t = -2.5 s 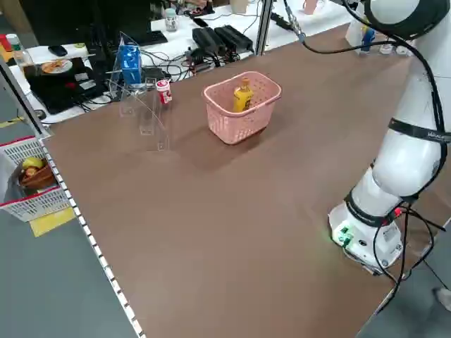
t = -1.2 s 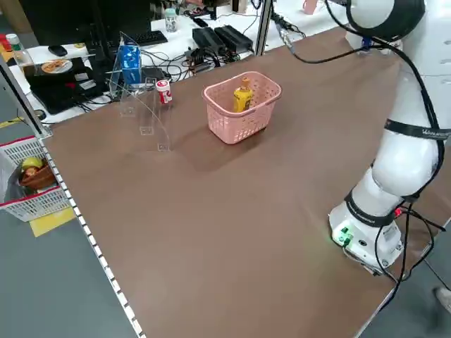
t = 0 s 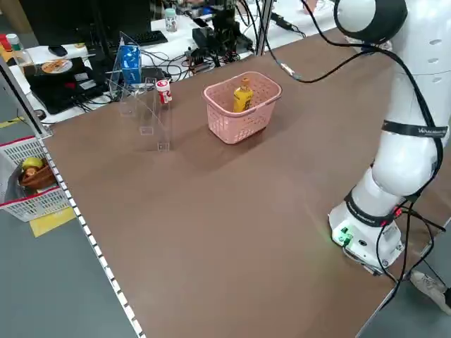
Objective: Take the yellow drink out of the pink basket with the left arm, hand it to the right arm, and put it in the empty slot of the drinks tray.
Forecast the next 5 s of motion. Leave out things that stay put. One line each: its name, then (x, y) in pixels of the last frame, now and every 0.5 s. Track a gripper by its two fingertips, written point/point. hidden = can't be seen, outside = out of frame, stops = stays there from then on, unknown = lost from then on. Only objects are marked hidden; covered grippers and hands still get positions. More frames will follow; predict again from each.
yellow drink bottle: (242, 105) (242, 105) (242, 105) (242, 105) (242, 105) (241, 104) (241, 103) (241, 101) (244, 76) (248, 52) (261, 34)
left gripper: (219, 54)/(235, 49) (226, 67)/(241, 60) (232, 80)/(246, 72) (236, 84)/(248, 77) (240, 87)/(249, 81) (240, 86)/(248, 81) (240, 85)/(247, 80) (240, 83)/(246, 79) (242, 54)/(249, 50) (247, 26)/(254, 23) (261, 6)/(268, 4)

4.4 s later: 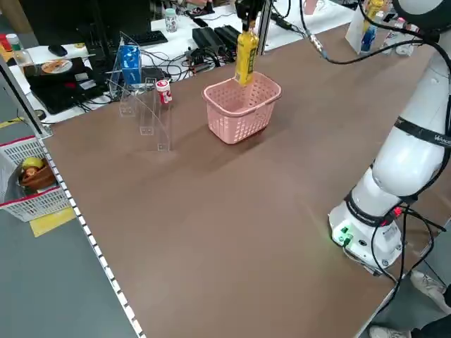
yellow drink bottle: (246, 56) (258, 37) (277, 37) (298, 40) (319, 44) (322, 52) (321, 61) (321, 63) (317, 67) stops
left gripper: (245, 30)/(251, 27) (258, 10)/(265, 8) (279, 10)/(285, 8) (301, 16)/(307, 13) (324, 21)/(328, 18) (328, 31)/(332, 28) (328, 43)/(332, 39) (327, 47)/(331, 44) (323, 51)/(328, 48) (323, 49)/(326, 41) outside

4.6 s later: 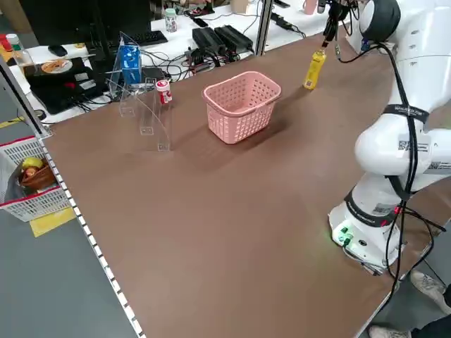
right gripper: outside outside outside outside (324, 43)/(327, 35) (322, 47)/(325, 38) (320, 50)/(323, 42) (319, 50)/(323, 44) (319, 51)/(323, 46) outside outside

